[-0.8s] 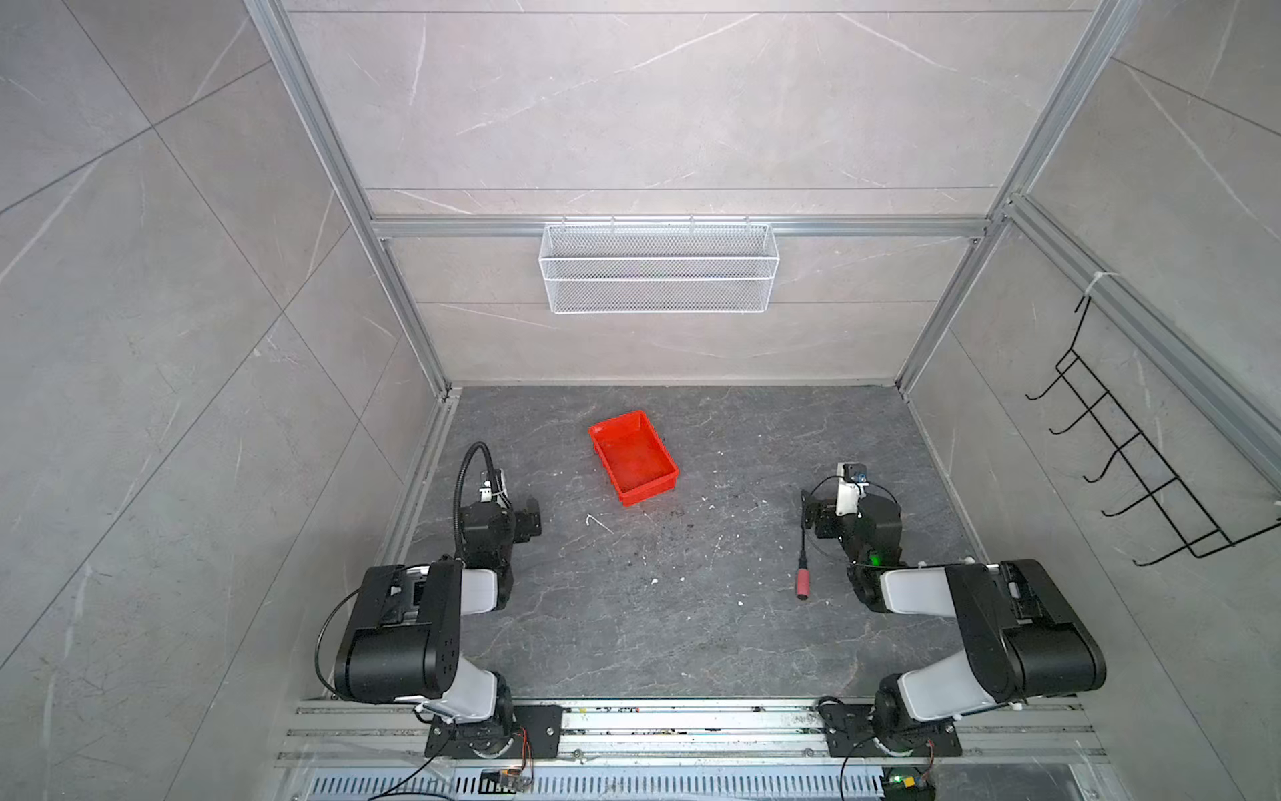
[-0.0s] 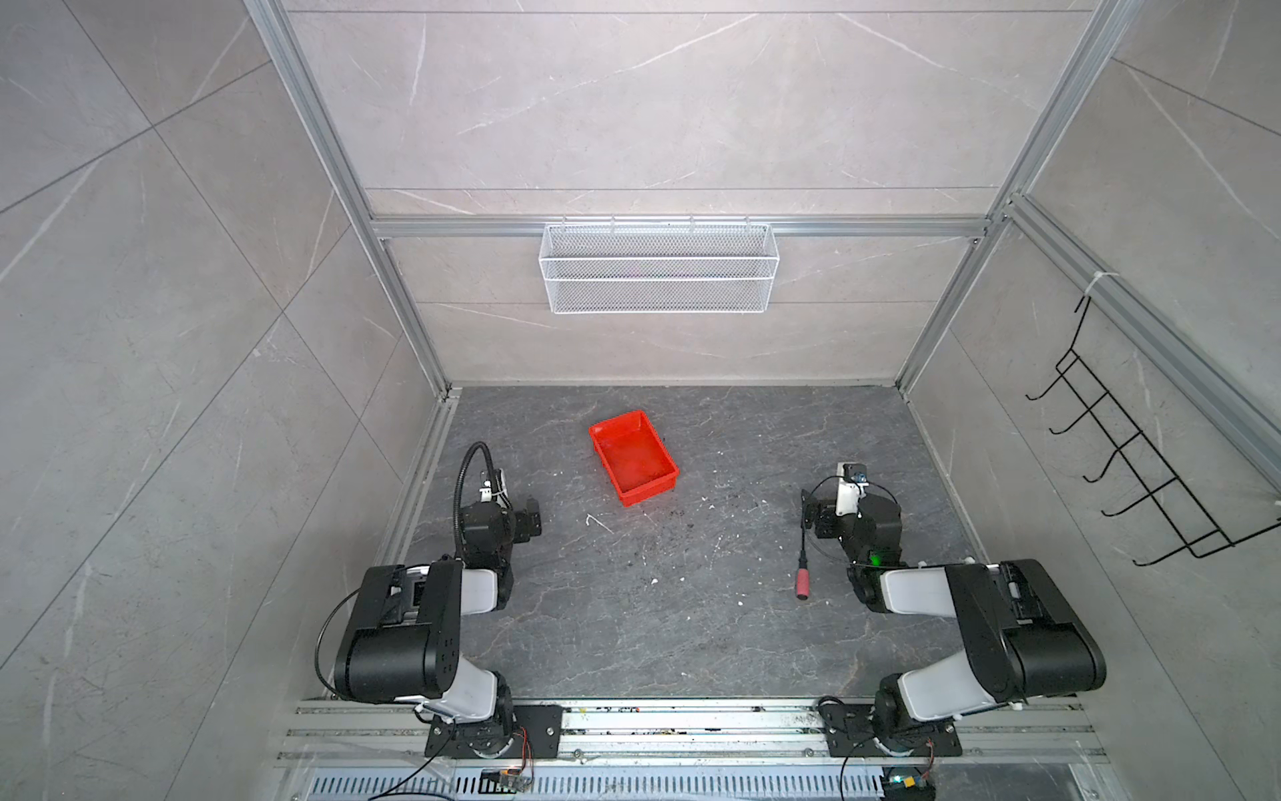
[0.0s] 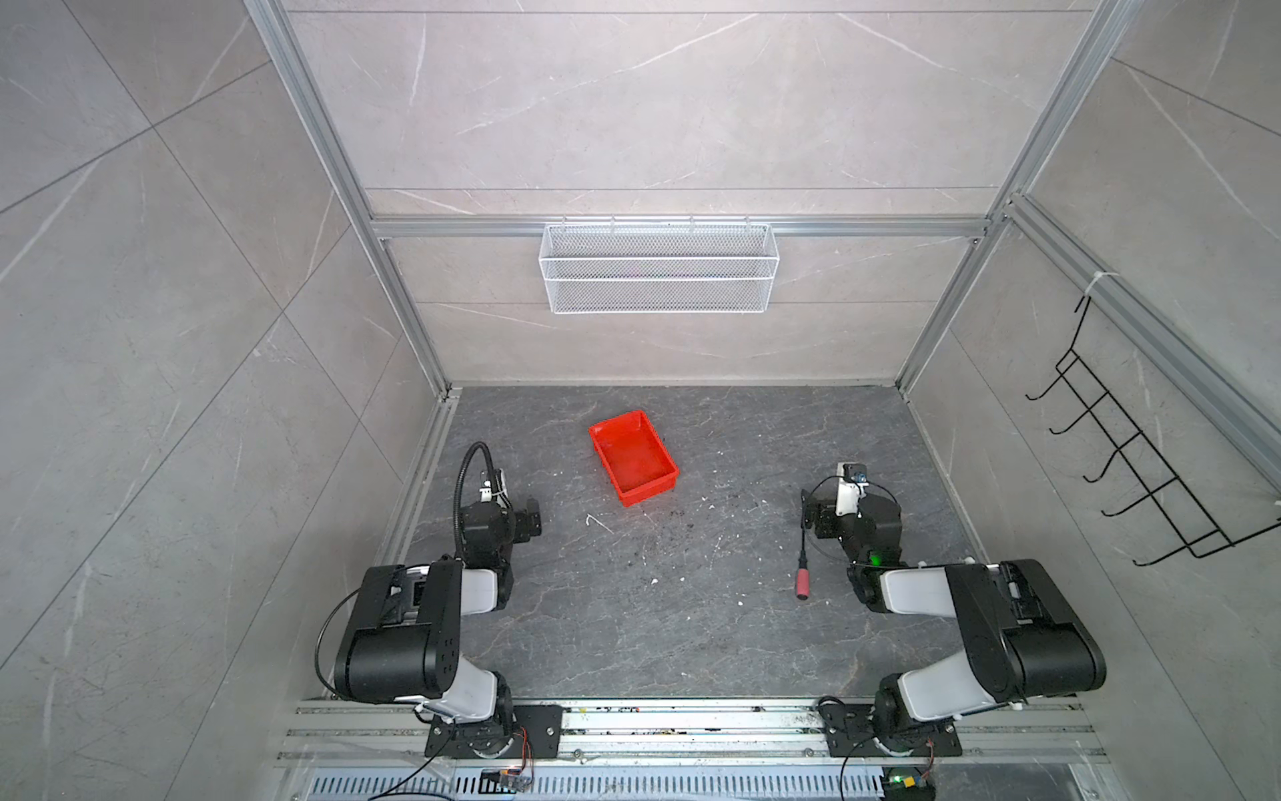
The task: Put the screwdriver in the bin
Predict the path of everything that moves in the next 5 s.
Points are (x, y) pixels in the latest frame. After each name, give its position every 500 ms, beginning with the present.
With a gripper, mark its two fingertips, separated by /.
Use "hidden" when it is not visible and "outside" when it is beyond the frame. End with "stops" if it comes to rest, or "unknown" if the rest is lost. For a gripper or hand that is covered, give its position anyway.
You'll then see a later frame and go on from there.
red-handled screwdriver: (803, 567) (803, 567) (803, 567) (803, 567) (803, 567) hidden hidden hidden hidden hidden (685, 441)
left gripper: (536, 505)/(528, 503) (536, 495)/(528, 493) (605, 503)/(596, 499) (654, 538)/(642, 532) (692, 579)/(676, 571) (702, 588)/(684, 580) (702, 590)/(685, 581) (700, 588)/(684, 579) (690, 574)/(675, 569) (661, 562)/(647, 559) (639, 549)/(628, 547)
right gripper: (803, 493)/(817, 495) (809, 487)/(825, 489) (813, 485)/(831, 489) (800, 523)/(818, 526) (786, 558)/(808, 560) (786, 575)/(808, 577) (791, 579)/(808, 580) (794, 577)/(806, 577) (781, 549)/(793, 549) (732, 493)/(744, 491) (683, 455)/(695, 453)

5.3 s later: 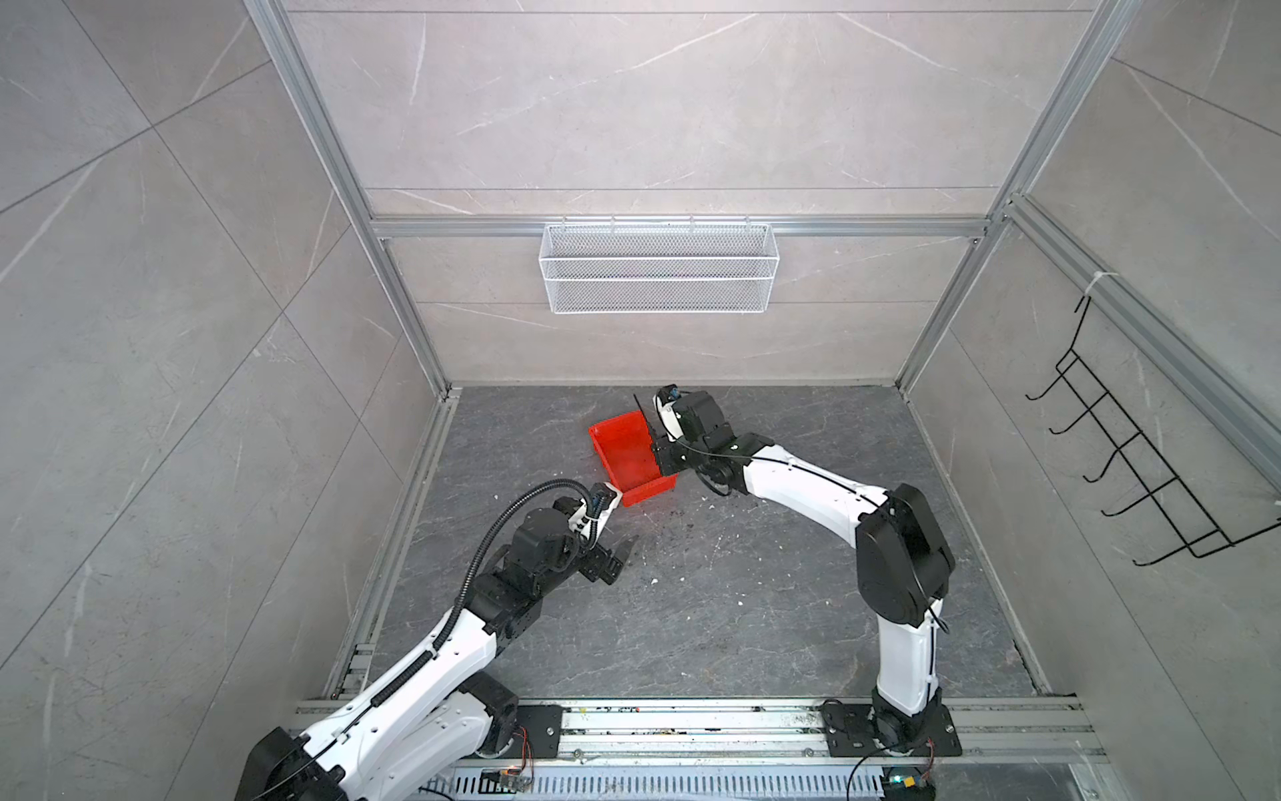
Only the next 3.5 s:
red-handled screwdriver: (654, 435) (635, 442) (629, 453) (624, 460) (618, 469) stops
left gripper: (634, 541)/(624, 539) (638, 533)/(628, 531) (637, 535)/(627, 533) (628, 530)/(618, 528) (611, 517)/(601, 515) (578, 497)/(570, 497) (558, 509)/(550, 507) (536, 509)/(528, 507)
right gripper: (654, 451)/(667, 447) (637, 457)/(649, 452) (629, 467)/(641, 463) (632, 462)/(645, 459) (647, 441)/(663, 439) (719, 462)/(735, 462) (791, 501)/(807, 501) (801, 499)/(817, 499)

